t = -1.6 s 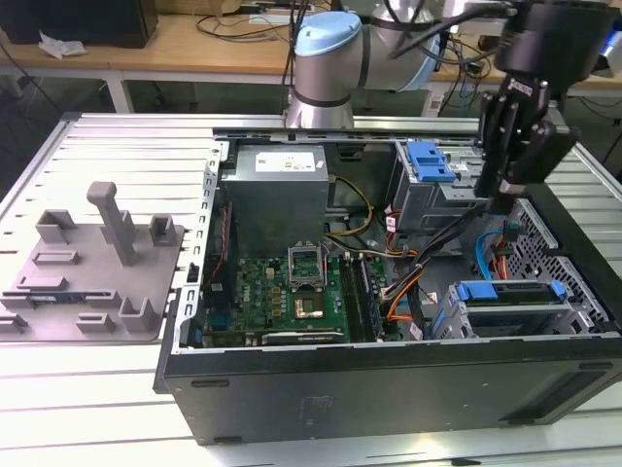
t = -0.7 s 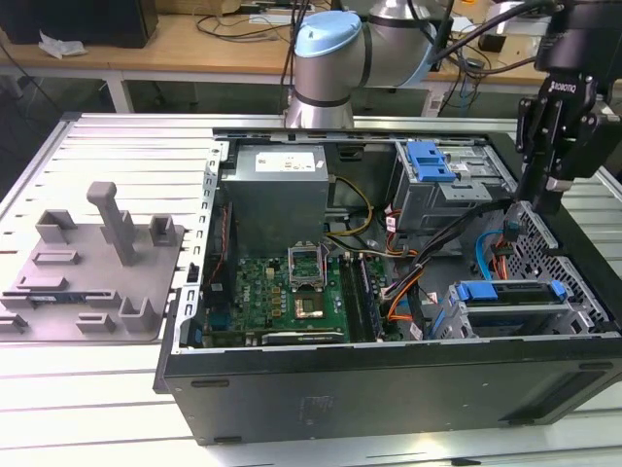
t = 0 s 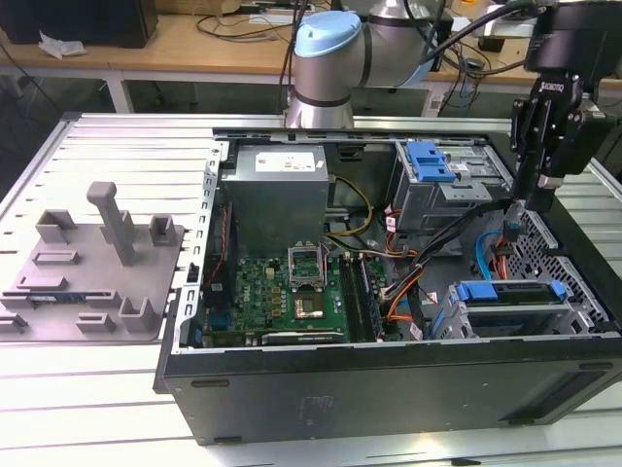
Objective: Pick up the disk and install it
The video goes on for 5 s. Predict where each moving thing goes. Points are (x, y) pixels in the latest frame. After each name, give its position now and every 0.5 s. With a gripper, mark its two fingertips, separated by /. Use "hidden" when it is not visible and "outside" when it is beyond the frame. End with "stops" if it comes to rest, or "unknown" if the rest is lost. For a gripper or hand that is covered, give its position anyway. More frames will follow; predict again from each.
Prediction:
gripper: (520, 197)/(533, 207) (507, 190)/(519, 199) (508, 193)/(519, 202) (507, 196)/(518, 205) (508, 201)/(520, 209) (509, 206)/(521, 213) (510, 210)/(522, 217) (511, 211)/(522, 218) (511, 214)/(523, 221) stops

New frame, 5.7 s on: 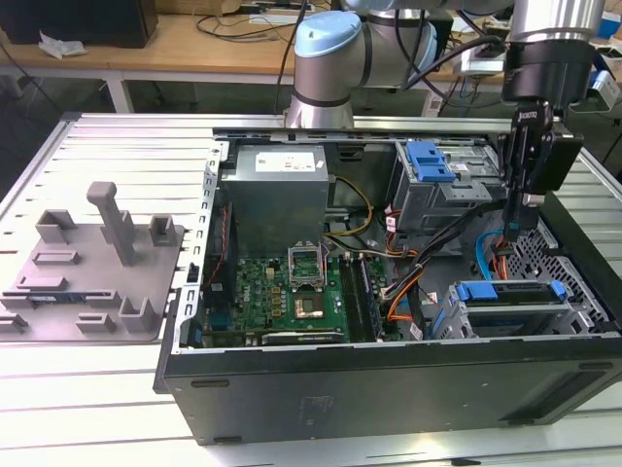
black power connector with red and orange wires: (503, 250) (503, 250) (503, 250) (503, 250) (505, 251) (508, 254) (510, 256) (514, 258) stops
gripper: (514, 223)/(522, 227) (513, 223)/(521, 228) (514, 223)/(516, 224) (514, 223)/(516, 224) (518, 231)/(521, 232) (523, 240)/(526, 241) (524, 244)/(527, 246) (531, 249)/(534, 251) stops

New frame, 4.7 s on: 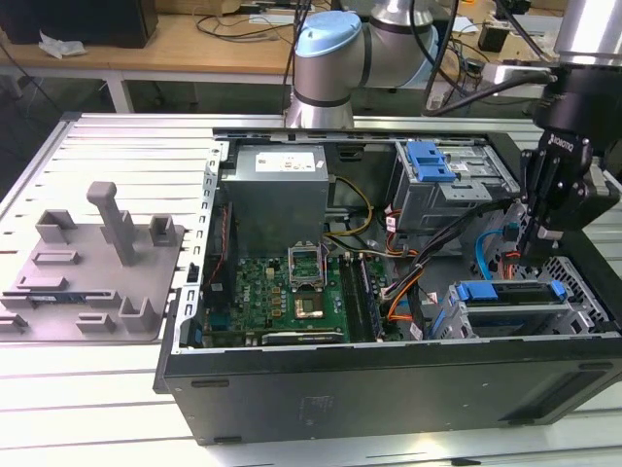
gripper: (530, 251)/(533, 255) (531, 251)/(534, 254) (531, 253)/(534, 256) (530, 255)/(533, 259) (530, 257)/(533, 261) (531, 256)/(533, 261) (533, 258)/(536, 262) (533, 262)/(535, 266) (532, 261)/(535, 266) (536, 264)/(539, 269) (538, 263)/(541, 268)

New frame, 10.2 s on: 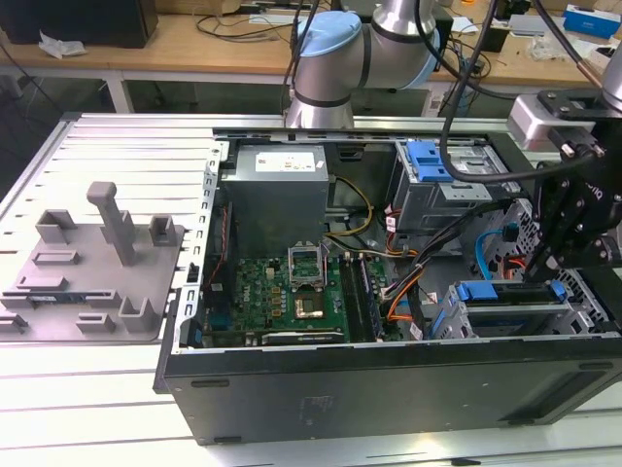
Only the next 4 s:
gripper: (535, 268)/(538, 273) (535, 269)/(538, 274) (535, 270)/(537, 275) (534, 271)/(537, 276) (533, 273)/(535, 278) (532, 275)/(534, 280) (530, 277)/(533, 282) (531, 253)/(549, 287) (531, 235)/(554, 276)

